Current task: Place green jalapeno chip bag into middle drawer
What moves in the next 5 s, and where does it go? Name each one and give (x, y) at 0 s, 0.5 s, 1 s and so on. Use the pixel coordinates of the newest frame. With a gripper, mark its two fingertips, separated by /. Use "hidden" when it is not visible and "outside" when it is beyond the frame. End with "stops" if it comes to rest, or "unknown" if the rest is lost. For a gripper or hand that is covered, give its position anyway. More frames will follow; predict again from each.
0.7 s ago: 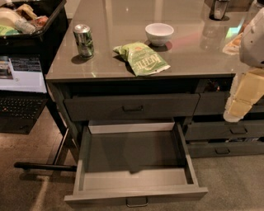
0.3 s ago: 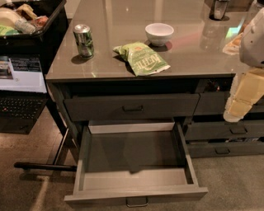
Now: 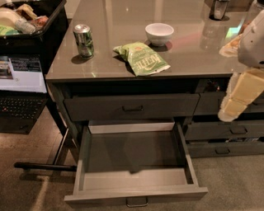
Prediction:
robot gripper: (224, 118)/(221, 52) (195, 107)/(206, 58) (183, 100)/(199, 57) (175, 93)/(195, 53) (163, 83)/(189, 48) (145, 69)/(162, 43) (131, 62)/(148, 42) (128, 65)/(145, 45) (126, 67)/(142, 49) (124, 68)/(138, 53) (131, 64)/(139, 54)

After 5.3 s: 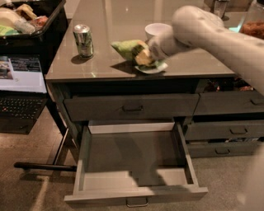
green jalapeno chip bag: (139, 56) (142, 63) (143, 77) (140, 108) (136, 125) (134, 134) (131, 139) (121, 150) (113, 157) (114, 162) (118, 166)
robot gripper: (137, 61)/(141, 53) (141, 69)/(146, 61) (144, 85)/(149, 76) (143, 114)/(146, 105) (139, 130)/(142, 121) (137, 138)/(139, 130) (133, 144)/(135, 136) (122, 156)/(125, 147) (114, 163)/(118, 154) (114, 167)/(117, 158) (116, 172)/(121, 160)

